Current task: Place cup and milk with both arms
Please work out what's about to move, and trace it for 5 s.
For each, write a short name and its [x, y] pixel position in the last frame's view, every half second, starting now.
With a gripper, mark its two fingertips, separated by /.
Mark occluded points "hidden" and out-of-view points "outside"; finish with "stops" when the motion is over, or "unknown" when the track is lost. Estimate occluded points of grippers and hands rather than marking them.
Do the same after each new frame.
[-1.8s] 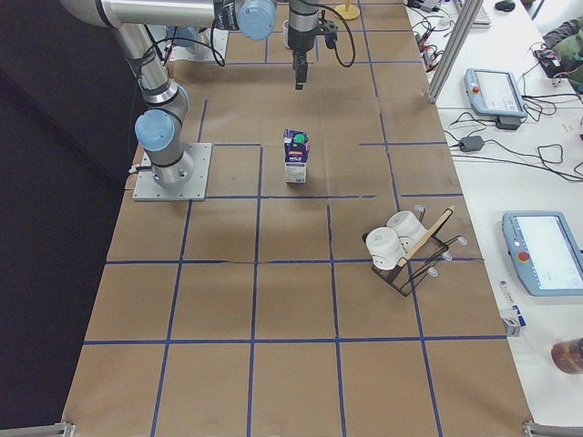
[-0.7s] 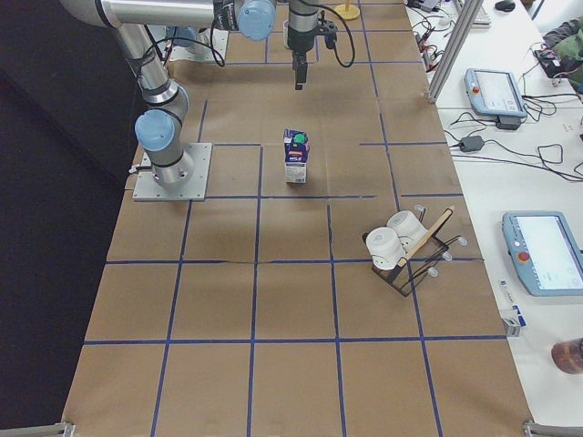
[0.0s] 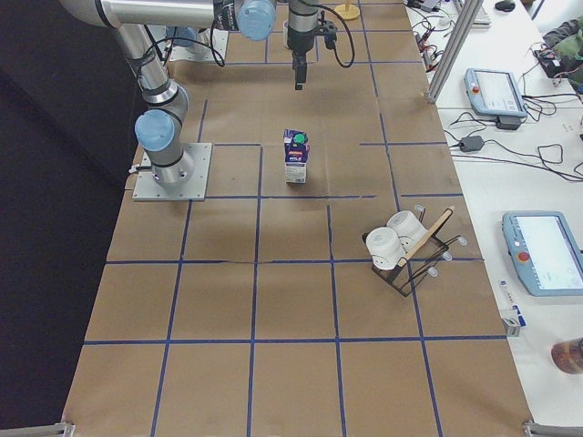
white mug: [294, 34] [294, 34] [294, 34] [294, 34] [294, 34] [294, 34] [303, 38] [311, 43] [323, 52] [342, 71] [345, 80]
robot's left gripper: outside/[294, 7] outside/[289, 11] [291, 1]/[289, 12] [291, 6]/[291, 16] [293, 12]/[292, 22] [292, 20]/[292, 29] [290, 28]/[290, 29] [303, 26]/[303, 27] [322, 42]/[322, 43] [341, 65]/[341, 65] [342, 73]/[342, 74]

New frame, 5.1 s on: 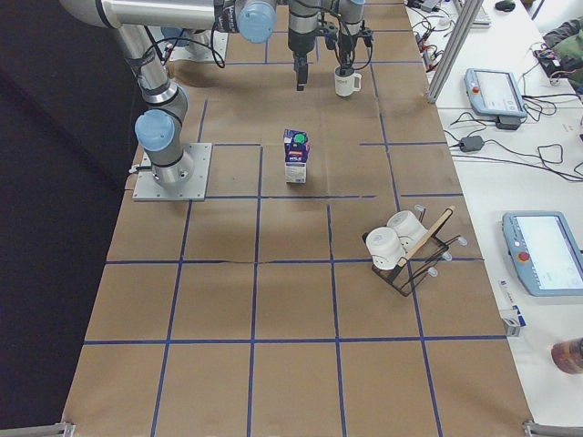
blue and white milk carton: [296, 157] [296, 157] [296, 157] [296, 157] [296, 157] [296, 157] [296, 157] [297, 156] [302, 152] [307, 148] [318, 138]
robot's left gripper: [342, 73]/[342, 74] [340, 73]/[341, 74] [339, 68]/[342, 74] [329, 44]/[333, 56] [303, 3]/[304, 15] outside outside outside stops
robot's right gripper: [298, 72]/[300, 90] [298, 72]/[300, 90] [298, 72]/[300, 91] [301, 86]/[302, 106] [295, 101]/[295, 122] [299, 112]/[298, 133] [304, 124]/[303, 144] [298, 132]/[296, 152] [300, 137]/[298, 152] [305, 138]/[304, 147] [319, 125]/[318, 136]

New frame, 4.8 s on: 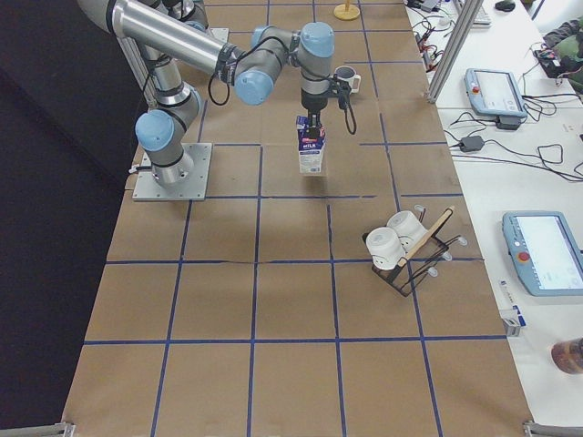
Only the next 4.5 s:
blue and white milk carton: [311, 146] [333, 123] [352, 101] [363, 81] [362, 82] [360, 85] stops
robot's right gripper: [313, 129]/[312, 139] [334, 113]/[334, 123] [358, 79]/[359, 87] [368, 65]/[369, 73] [367, 68]/[368, 76] [364, 68]/[365, 79] [364, 59]/[366, 74] [345, 44]/[350, 60] [314, 55]/[316, 73] [301, 67]/[301, 86]

